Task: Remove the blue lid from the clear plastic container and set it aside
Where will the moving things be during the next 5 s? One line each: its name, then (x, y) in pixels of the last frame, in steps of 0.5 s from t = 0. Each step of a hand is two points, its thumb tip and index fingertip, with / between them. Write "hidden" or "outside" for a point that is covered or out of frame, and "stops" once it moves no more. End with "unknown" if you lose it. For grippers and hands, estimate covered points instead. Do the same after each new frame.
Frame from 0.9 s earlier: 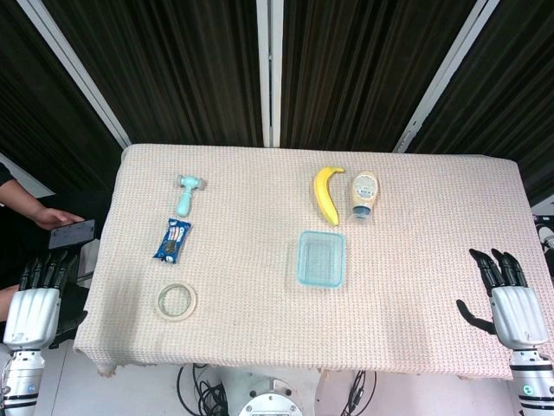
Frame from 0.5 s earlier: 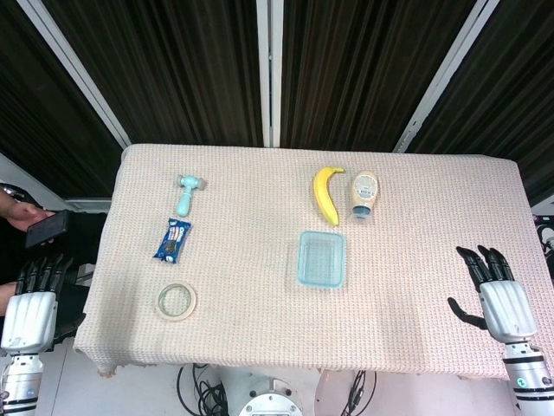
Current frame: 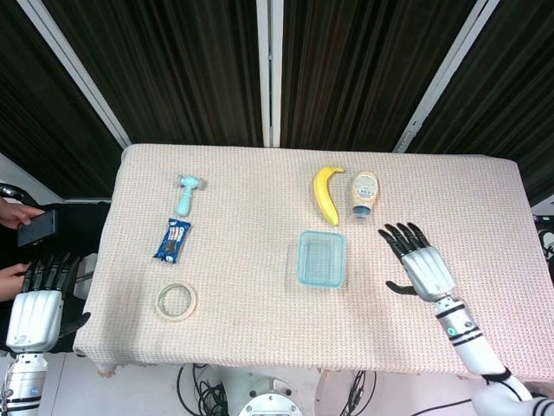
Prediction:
blue plastic lid: (321, 259) (311, 257) (289, 248) (285, 246) (285, 246) (284, 245) (282, 238) (282, 238) (285, 244) (286, 254) (287, 256)
clear plastic container: (320, 261) (311, 258) (289, 250) (285, 248) (285, 248) (284, 247) (282, 240) (282, 240) (285, 246) (286, 255) (287, 257)
black smartphone: (37, 228) (40, 238) (42, 243) (43, 244) (44, 246) (46, 244) (44, 244) (42, 244) (36, 253) (31, 257) (35, 250)
left robot hand: (89, 314)/(78, 257) (93, 309)/(85, 254) (99, 308)/(94, 252) (166, 284)/(179, 228) (247, 280)/(271, 227) (281, 276)/(301, 224) (269, 262)/(282, 210) (271, 262)/(284, 211) (276, 267)/(287, 219) (278, 277)/(289, 229) (278, 279)/(289, 231)
right robot hand: (386, 283)/(378, 231) (327, 273)/(305, 227) (274, 274)/(246, 233) (336, 265)/(324, 214) (393, 268)/(396, 212) (404, 271)/(412, 215) (405, 275)/(412, 218) (405, 279)/(411, 223) (369, 291)/(362, 247) (324, 292)/(313, 263) (310, 288)/(301, 266)
human hand on the left: (28, 267)/(33, 276) (28, 244)/(49, 251) (31, 250)/(49, 256) (36, 249)/(53, 258) (39, 252)/(56, 260) (38, 254)/(54, 259) (35, 252)/(53, 257) (32, 252)/(51, 257) (37, 257)/(58, 257) (38, 260)/(57, 257) (34, 257)/(53, 259)
human hand on the right: (29, 223)/(45, 212) (34, 229)/(51, 222) (30, 236)/(52, 226) (33, 240)/(52, 228) (37, 235)/(53, 231) (41, 230)/(55, 229) (40, 230)/(53, 228) (38, 230)/(52, 228) (27, 237)/(47, 238) (22, 240)/(43, 242) (30, 235)/(46, 236)

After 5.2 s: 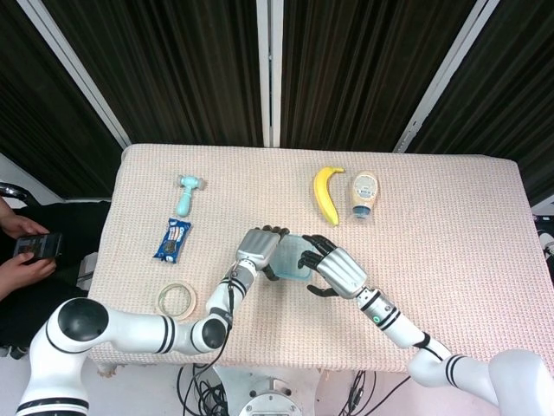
blue plastic lid: (287, 256) (287, 256) (287, 255) (287, 254) (287, 255) (289, 259) (293, 256) (308, 243) (355, 235) (379, 252) (382, 259)
left robot hand: (278, 279)/(289, 231) (278, 279)/(288, 231) (276, 278)/(288, 231) (276, 278)/(288, 230) (276, 279)/(287, 231) (276, 283)/(290, 234) (270, 278)/(286, 227) (246, 261)/(258, 207) (206, 245)/(206, 189) (160, 251)/(153, 194) (102, 273)/(95, 212)
right robot hand: (307, 287)/(299, 266) (306, 283)/(297, 263) (305, 282)/(296, 263) (304, 279)/(298, 261) (302, 277)/(301, 264) (299, 275)/(300, 265) (299, 268)/(302, 262) (318, 258)/(319, 251) (363, 251)/(365, 244) (392, 276)/(386, 244) (432, 288)/(439, 237)
human hand on the left: (33, 255)/(52, 260) (33, 256)/(52, 259) (30, 253)/(50, 257) (28, 255)/(49, 258) (28, 255)/(48, 257) (29, 254)/(49, 258) (28, 250)/(50, 259) (26, 246)/(54, 260) (26, 246)/(52, 260) (25, 252)/(46, 259) (17, 254)/(33, 260)
human hand on the right: (35, 232)/(48, 232) (35, 231)/(48, 231) (36, 231)/(49, 229) (34, 231)/(48, 230) (34, 231)/(48, 229) (32, 230)/(47, 229) (25, 228)/(46, 229) (20, 228)/(45, 232) (19, 228)/(43, 232) (19, 228)/(43, 231) (17, 231)/(37, 228)

